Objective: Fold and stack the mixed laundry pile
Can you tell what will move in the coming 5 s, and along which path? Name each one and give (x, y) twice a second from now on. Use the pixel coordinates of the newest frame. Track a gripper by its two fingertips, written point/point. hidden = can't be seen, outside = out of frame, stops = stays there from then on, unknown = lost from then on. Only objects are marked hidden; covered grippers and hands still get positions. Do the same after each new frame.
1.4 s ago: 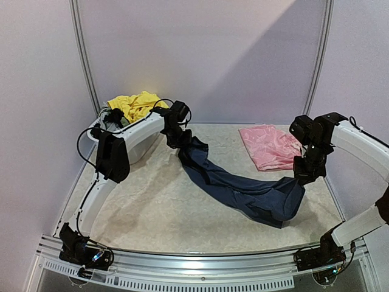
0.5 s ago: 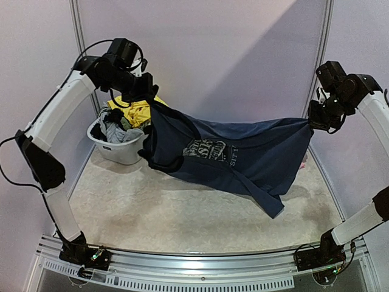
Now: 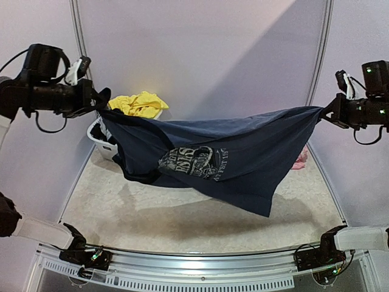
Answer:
navy printed tank top: (210, 155) (215, 180) (221, 206) (224, 221) (224, 221) (224, 221) (224, 221) (224, 221) (220, 216) (213, 210) (212, 209)
robot's left gripper: (106, 102)/(106, 102) (82, 112)/(82, 112) (124, 173)/(131, 170) (128, 152)/(148, 149) (174, 165)/(188, 173) (187, 179)/(194, 188) (188, 184)/(194, 193) (193, 184)/(193, 184) (182, 149)/(183, 150) (167, 140)/(181, 148) (142, 162)/(154, 165)
robot's right gripper: (320, 114)/(321, 114) (342, 81)/(342, 81) (285, 149)/(286, 149) (273, 140)/(289, 144) (286, 152)/(303, 156) (297, 160)/(314, 167) (301, 162)/(317, 171) (300, 163)/(316, 171) (293, 159)/(309, 166) (286, 157)/(302, 164) (265, 155)/(271, 158)

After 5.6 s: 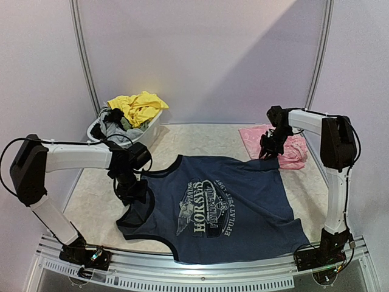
navy printed tank top: (212, 209) (212, 209) (213, 209) (213, 209) (213, 209) (212, 208) (211, 208) (209, 208) (209, 208) (208, 206) (208, 194)
robot's left gripper: (134, 202)/(145, 202) (136, 203)/(146, 203) (136, 204)/(146, 203) (124, 196)/(138, 195) (100, 216)/(115, 214) (118, 231)/(126, 228) (111, 219)/(111, 218) (103, 210)/(115, 206) (146, 183)/(156, 182) (153, 184)/(161, 184) (152, 175)/(160, 174)
robot's right gripper: (260, 157)/(265, 159) (263, 155)/(268, 157) (266, 147)/(270, 150) (265, 137)/(271, 140) (266, 120)/(276, 125) (225, 146)/(234, 150) (222, 153)/(230, 156) (234, 159)/(243, 161) (255, 165)/(263, 166) (250, 166)/(256, 167) (245, 155)/(251, 157)

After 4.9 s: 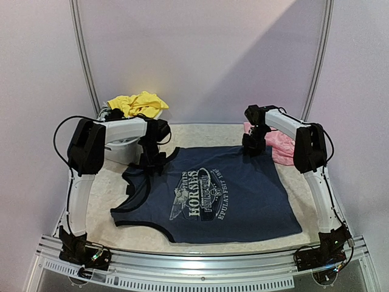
robot's left gripper: (152, 175)/(160, 175) (147, 167)/(158, 166) (112, 189)/(131, 188) (97, 226)/(112, 222) (98, 230)/(110, 225) (103, 228)/(113, 225) (155, 230)/(166, 233) (173, 229)/(179, 241) (171, 238)/(171, 249) (171, 232)/(172, 242) (177, 238)/(177, 240)
robot's right gripper: (245, 155)/(251, 156) (244, 143)/(253, 146) (266, 162)/(283, 169) (292, 222)/(306, 228) (291, 231)/(299, 237) (296, 231)/(297, 231) (297, 226)/(297, 226) (298, 225)/(298, 225) stops

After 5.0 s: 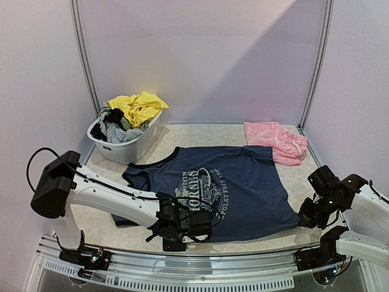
navy printed tank top: (208, 193) (207, 191) (205, 185) (204, 184) stops
robot's left gripper: (177, 238)/(177, 240) (180, 232)/(180, 232) (177, 212)/(177, 212) (177, 202)/(178, 202) (176, 195)/(176, 196) (177, 196)/(177, 196) (176, 189)/(178, 197) (157, 177)/(175, 197) (112, 212)/(135, 212) (107, 221)/(122, 212) (117, 219)/(121, 216)
robot's right gripper: (300, 224)/(300, 224) (300, 208)/(300, 208) (296, 183)/(296, 183) (290, 178)/(290, 178) (286, 175)/(286, 175) (284, 176)/(284, 176) (276, 172)/(282, 174) (286, 171)/(294, 176) (284, 197)/(290, 204) (285, 193)/(289, 199) (286, 198)/(286, 198)

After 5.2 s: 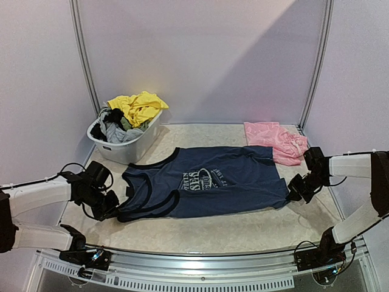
navy printed tank top: (204, 182) (205, 188) (205, 196) (204, 202) stops
robot's left gripper: (119, 214)/(120, 214) (113, 208)/(114, 208) (106, 221)/(106, 221) (101, 223)/(101, 223) (86, 222)/(102, 206) (81, 191)/(103, 182) (95, 178)/(112, 172) (100, 183)/(116, 177) (103, 184)/(118, 177) (124, 168)/(137, 166) (168, 150)/(178, 152)
robot's right gripper: (287, 198)/(287, 198) (299, 207)/(299, 207) (302, 215)/(302, 215) (303, 222)/(303, 223) (302, 197)/(310, 205) (285, 149)/(293, 154) (277, 155)/(285, 160) (275, 156)/(282, 160) (274, 160)/(274, 160) (275, 155)/(275, 155) (275, 153)/(275, 153)

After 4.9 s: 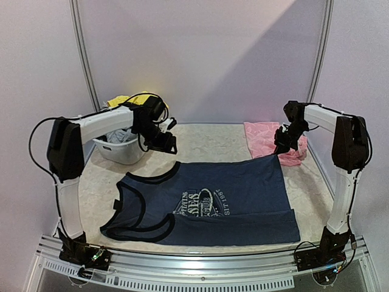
navy printed tank top: (204, 204) (204, 204) (204, 204) (204, 204) (204, 204) (203, 204) (202, 208) (201, 211) stops
robot's left gripper: (164, 151)/(176, 153) (172, 159)/(180, 162) (174, 165)/(180, 167) (176, 164)/(179, 165) (176, 168)/(176, 168) (173, 166)/(173, 166) (172, 177)/(172, 177) (172, 184)/(172, 185) (169, 190)/(172, 192) (160, 178)/(165, 180) (167, 172)/(172, 175)
robot's right gripper: (275, 153)/(275, 153) (276, 155)/(276, 155) (276, 156)/(276, 156) (274, 158)/(275, 158) (280, 156)/(280, 156) (284, 159)/(284, 159) (286, 168)/(286, 168) (288, 181)/(288, 181) (287, 190)/(288, 190) (287, 196)/(289, 197) (291, 183)/(295, 184)

